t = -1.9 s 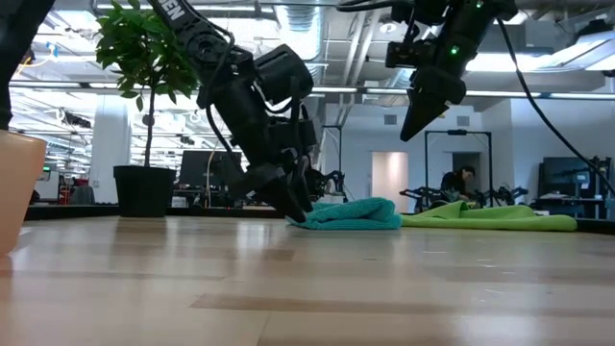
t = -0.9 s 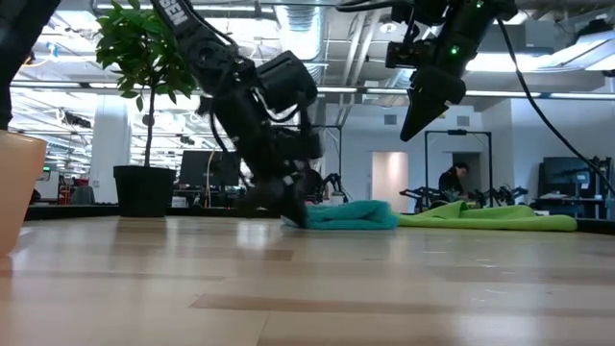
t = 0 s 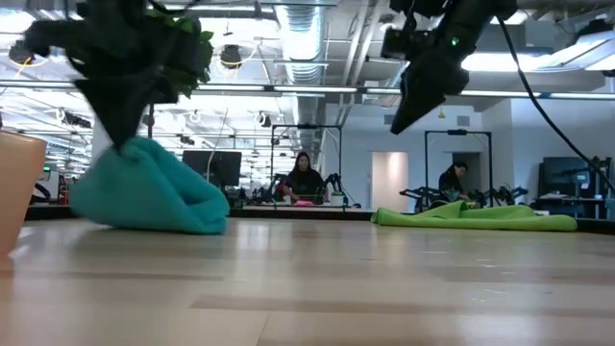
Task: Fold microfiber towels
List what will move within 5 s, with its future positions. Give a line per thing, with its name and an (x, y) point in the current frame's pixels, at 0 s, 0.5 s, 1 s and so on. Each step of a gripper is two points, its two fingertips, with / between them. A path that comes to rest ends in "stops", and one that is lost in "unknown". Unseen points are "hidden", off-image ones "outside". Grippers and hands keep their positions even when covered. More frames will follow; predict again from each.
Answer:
teal microfiber towel: (147, 192) (84, 158) (34, 130) hidden hidden hidden hidden hidden hidden hidden hidden
robot's left gripper: (125, 156)/(125, 156) outside outside outside outside outside outside (84, 50)/(82, 37) (203, 101)/(205, 101) (208, 108)/(209, 109) (215, 106)/(215, 107)
robot's right gripper: (396, 133)/(393, 131) (376, 100)/(370, 102) (378, 88)/(370, 92) (379, 87)/(371, 91) (379, 86)/(370, 90) (379, 86)/(370, 90) (381, 87)/(372, 91) (394, 125)/(389, 124) (406, 154)/(407, 151) (430, 204)/(426, 199) (436, 210)/(430, 205)

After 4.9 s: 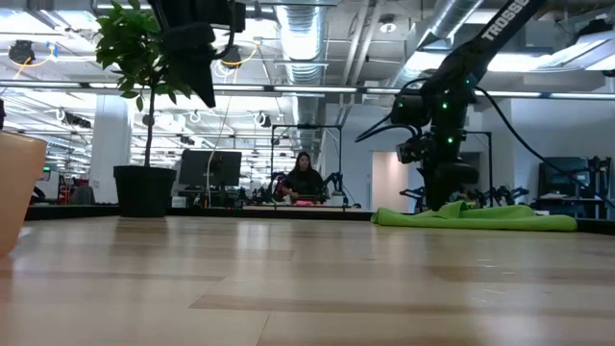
green microfiber towel: (473, 218) (471, 218) (466, 218) (457, 215) (435, 200) (419, 193) (415, 192) (415, 192) (413, 191) (410, 189) (404, 184)
robot's left gripper: (212, 107)/(212, 108) (216, 106)/(217, 107) (216, 106)/(217, 107) (216, 106)/(217, 107) (226, 125)/(228, 126) (318, 75)/(321, 75) (364, 104)/(369, 105) (379, 102)/(385, 102) (377, 109)/(380, 109) (373, 110)/(373, 110) (371, 105)/(371, 105)
robot's right gripper: (435, 210)/(429, 205) (434, 226)/(428, 220) (422, 209)/(418, 206) (410, 196)/(410, 196) (392, 140)/(392, 140) (386, 105)/(386, 105) (383, 105)/(383, 105) (385, 106)/(385, 106) (385, 106)/(385, 106) (387, 108)/(387, 108) (388, 126)/(386, 124)

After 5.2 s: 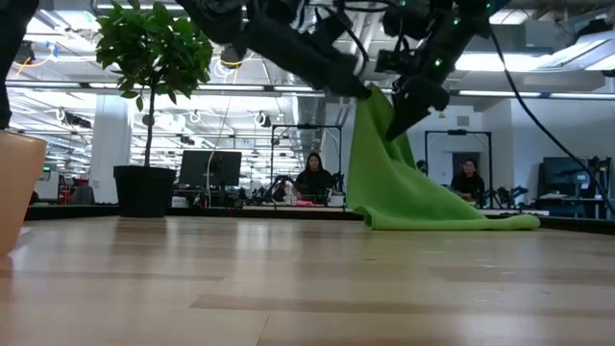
green microfiber towel: (402, 182) (366, 173) (332, 165) (310, 166) (308, 167) (308, 164) (304, 158) (293, 148) (300, 147) (323, 149) (337, 151)
robot's left gripper: (370, 94)/(370, 94) (334, 53)/(334, 53) (322, 35)/(322, 35) (311, 40)/(311, 40) (308, 45)/(308, 45) (312, 40)/(312, 40) (317, 22)/(317, 22) outside (294, 17)/(294, 17) (282, 52)/(282, 52) (286, 52)/(286, 52)
robot's right gripper: (388, 139)/(386, 137) (380, 150)/(378, 147) (375, 153)/(374, 150) (344, 121)/(345, 119) (321, 88)/(324, 87) (319, 81)/(325, 80) (321, 111)/(326, 109) (326, 131)/(330, 128) (349, 129)/(349, 129) (383, 83)/(383, 82) (386, 73)/(386, 73)

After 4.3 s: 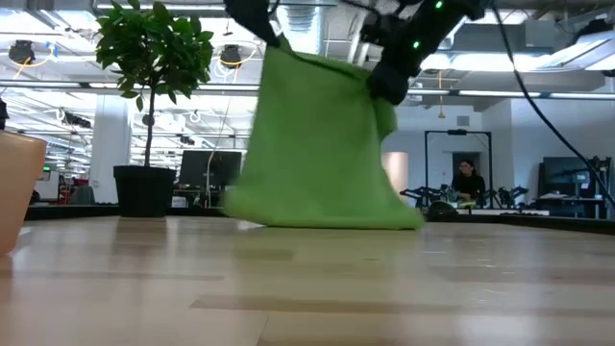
green microfiber towel: (318, 148) (331, 150) (345, 152) (359, 155) (374, 164) (433, 196) (450, 207) (446, 206) (441, 204) stops
robot's left gripper: (278, 46)/(278, 46) (291, 44)/(291, 44) (283, 70)/(283, 70) (265, 108)/(265, 108) (235, 121)/(235, 121) (201, 174)/(201, 174) (243, 150)/(243, 150) (268, 129)/(264, 122) (334, 169)/(328, 171) (391, 196)/(386, 208) (385, 220)/(380, 233)
robot's right gripper: (373, 97)/(374, 97) (387, 79)/(387, 78) (398, 96)/(398, 96) (421, 103)/(421, 103) (460, 135)/(460, 135) (496, 169)/(496, 170) (485, 182)/(485, 182) (478, 180)/(478, 180) (469, 175)/(469, 175) (465, 172)/(465, 172) (464, 172)/(464, 172)

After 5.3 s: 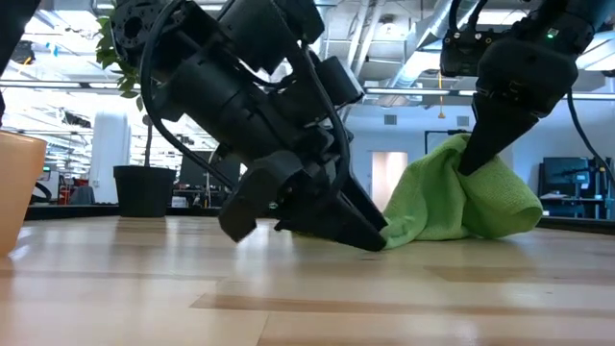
green microfiber towel: (435, 202) (424, 201) (414, 199) (395, 195) (391, 195) (390, 201) (390, 210) (390, 217) (390, 217) (388, 217) (350, 209)
robot's left gripper: (384, 230)/(381, 246) (382, 243)/(382, 244) (368, 194)/(368, 194) (330, 162)/(330, 162) (313, 171)/(313, 171) (307, 175)/(308, 175) (306, 179)/(314, 181) (318, 192)/(315, 199) (323, 207)/(321, 216) (313, 228)/(312, 238) (284, 196)/(284, 196)
robot's right gripper: (462, 170)/(462, 170) (461, 170)/(461, 170) (461, 174)/(461, 174) (436, 158)/(436, 157) (431, 159)/(431, 158) (426, 169)/(428, 167) (422, 169)/(428, 162) (418, 144)/(423, 140) (417, 140)/(420, 137) (417, 140)/(420, 137) (425, 144)/(428, 140)

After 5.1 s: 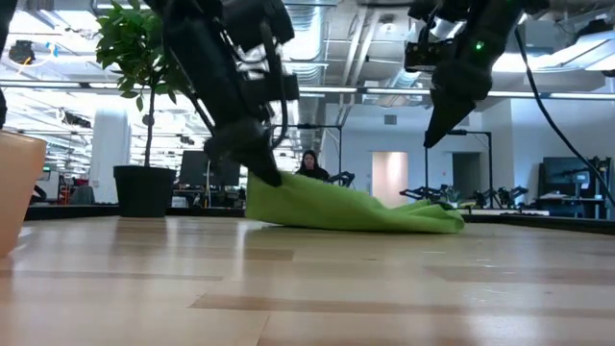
green microfiber towel: (341, 207) (339, 207) (337, 207) (332, 207) (326, 205) (320, 198) (299, 195) (299, 206) (303, 215) (293, 214) (286, 211)
robot's left gripper: (279, 187)/(279, 187) (276, 183)/(276, 183) (277, 183)/(277, 183) (274, 183)/(274, 183) (263, 188)/(263, 188) (277, 166)/(277, 166) (258, 158)/(258, 158) (248, 195)/(248, 195) (248, 212)/(248, 212) (228, 216)/(228, 216) (246, 207)/(246, 207)
robot's right gripper: (427, 146)/(428, 144) (420, 181)/(413, 174) (417, 219)/(412, 208) (403, 206)/(404, 195) (410, 182)/(407, 176) (407, 213)/(401, 206) (403, 229)/(400, 221) (388, 185)/(385, 180) (369, 217)/(366, 210) (353, 221)/(352, 214) (367, 168)/(365, 164)

